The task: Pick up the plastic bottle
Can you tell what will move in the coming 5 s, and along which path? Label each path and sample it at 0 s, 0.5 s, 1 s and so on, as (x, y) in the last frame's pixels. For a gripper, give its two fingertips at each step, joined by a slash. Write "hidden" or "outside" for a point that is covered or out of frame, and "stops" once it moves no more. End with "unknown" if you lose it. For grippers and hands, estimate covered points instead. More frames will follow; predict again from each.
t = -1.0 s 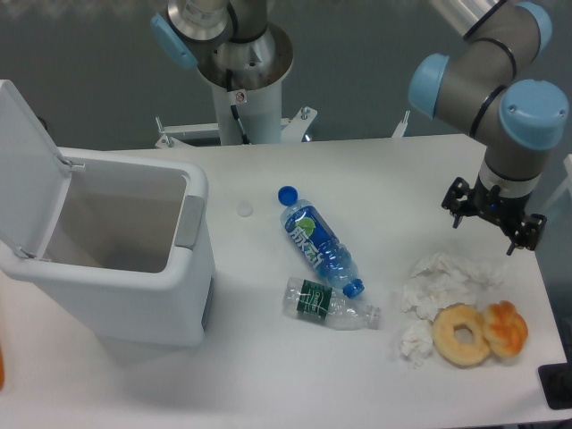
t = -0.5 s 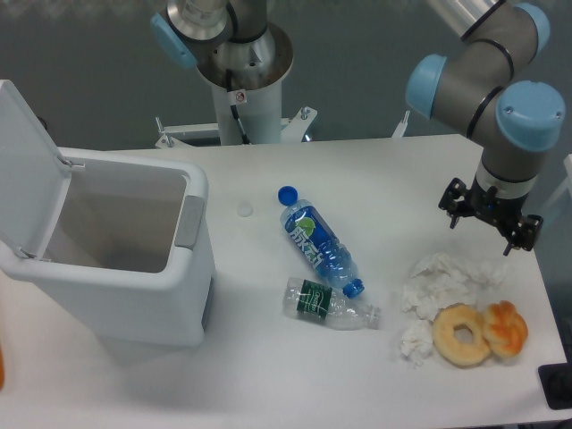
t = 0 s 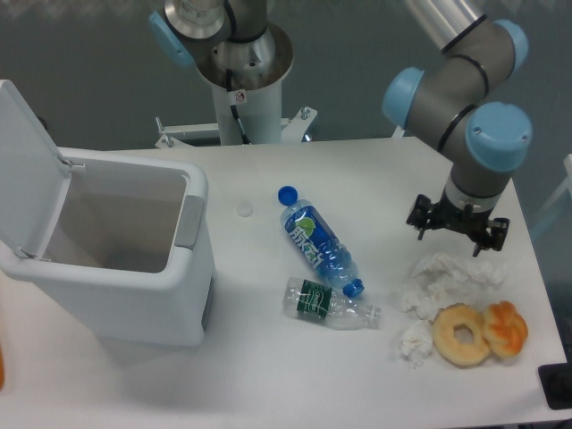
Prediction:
clear green-label plastic bottle: (330, 305) (330, 305) (330, 305) (330, 305) (330, 305) (329, 304) (329, 304) (326, 309) (320, 319) stops
gripper: (470, 249)/(420, 236) (437, 266)/(386, 261) (416, 276)/(368, 283) (395, 280)/(349, 291) (387, 281)/(342, 292) (387, 278)/(342, 289) (386, 278)/(341, 289) (385, 276)/(340, 288) (376, 281)/(331, 293) (370, 278)/(327, 296) (374, 268)/(334, 290)

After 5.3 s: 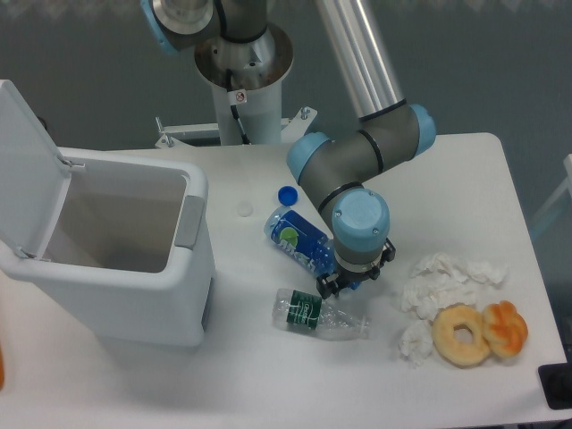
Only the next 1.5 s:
blue-label plastic bottle: (310, 248) (312, 248) (317, 253) (325, 263)
gripper: (372, 269)/(336, 291) (367, 277)/(345, 292) (365, 285)/(355, 291) (381, 313)/(372, 318)

